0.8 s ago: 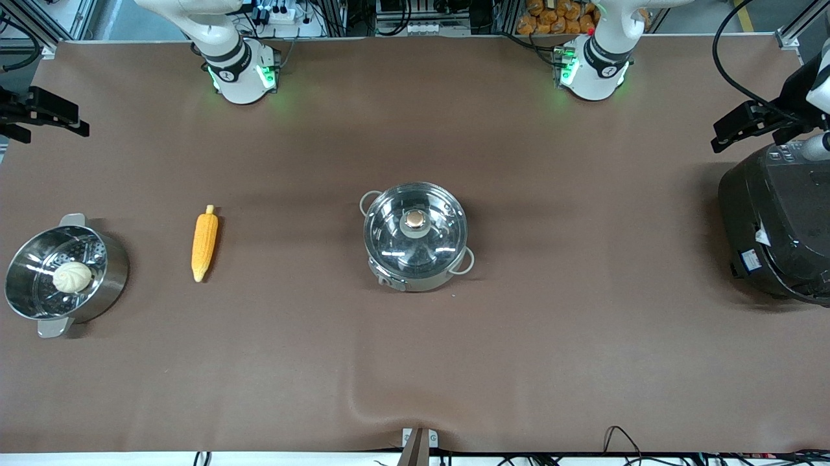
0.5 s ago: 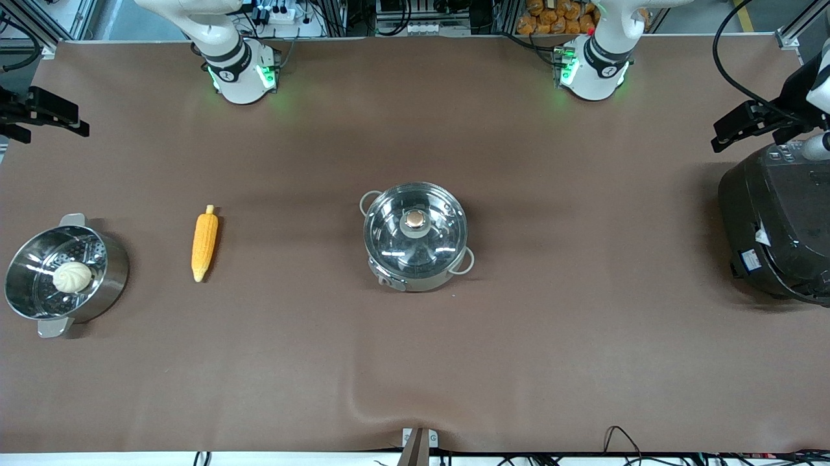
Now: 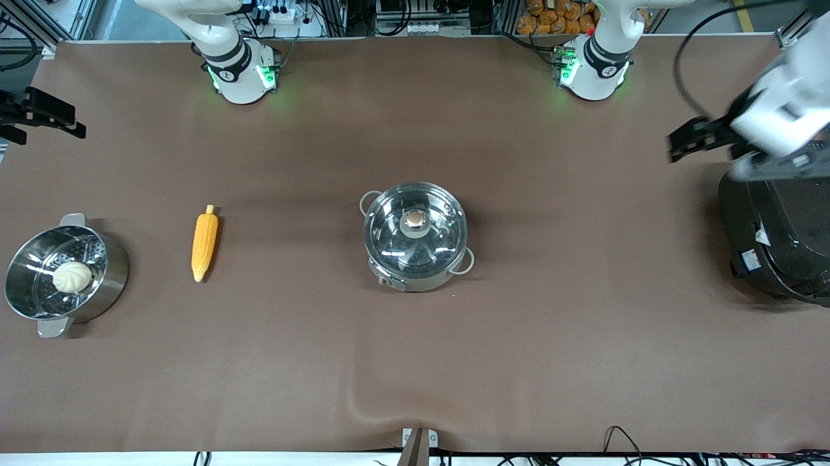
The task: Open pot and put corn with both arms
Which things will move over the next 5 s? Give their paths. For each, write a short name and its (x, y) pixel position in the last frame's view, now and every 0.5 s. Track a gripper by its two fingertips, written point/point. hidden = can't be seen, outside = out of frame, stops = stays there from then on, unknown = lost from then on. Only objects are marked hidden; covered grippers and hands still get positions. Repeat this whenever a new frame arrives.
yellow corn cob: (204, 243) (204, 243) (204, 243) (204, 243) (204, 243) (204, 243) (206, 244) (208, 240) (300, 227) (368, 227) (407, 233)
round glass lid with knob: (415, 229) (415, 229) (415, 229) (415, 229) (415, 229) (421, 226) (454, 217) (575, 234) (624, 256) (615, 255) (598, 247)
robot's left gripper: (672, 159)/(727, 155) (507, 195)/(552, 182) (412, 207)/(448, 190) (398, 218)/(432, 200) (400, 226)/(430, 210) (404, 224)/(422, 215) (435, 208)/(455, 199) (579, 225)/(605, 218) (628, 252)/(651, 247) (600, 242)/(619, 238) (595, 247)/(623, 241)
robot's right gripper: (28, 140)/(83, 134) (14, 155)/(72, 150) (92, 220)/(139, 217) (168, 230)/(205, 227) (184, 239)/(218, 238) (188, 242)/(220, 242) (200, 243)/(215, 243) (197, 240)/(210, 239) (289, 225)/(303, 225) (380, 214)/(394, 214) (399, 225)/(419, 227)

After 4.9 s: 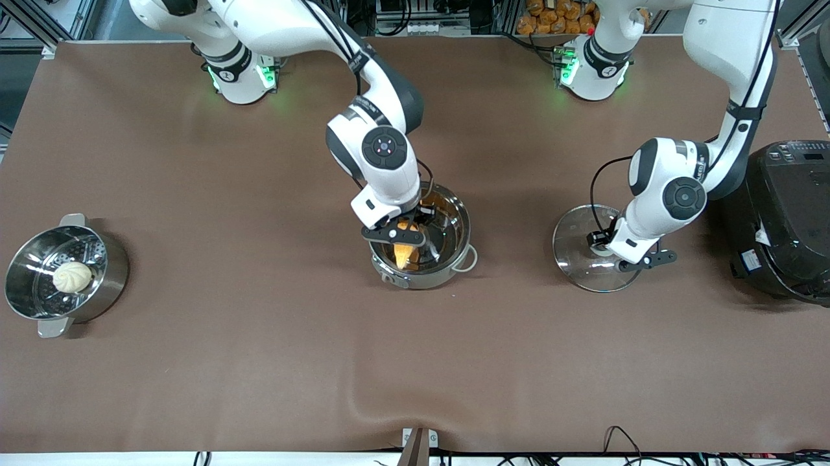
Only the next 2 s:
robot's left gripper: (595, 244)/(619, 239) (649, 241)/(690, 231) (695, 190)/(747, 180) (694, 190)/(745, 181) (708, 175)/(761, 165)
robot's right gripper: (400, 223)/(418, 225) (387, 221)/(426, 226) (288, 209)/(332, 217) (154, 202)/(201, 208) (57, 161)/(109, 164)

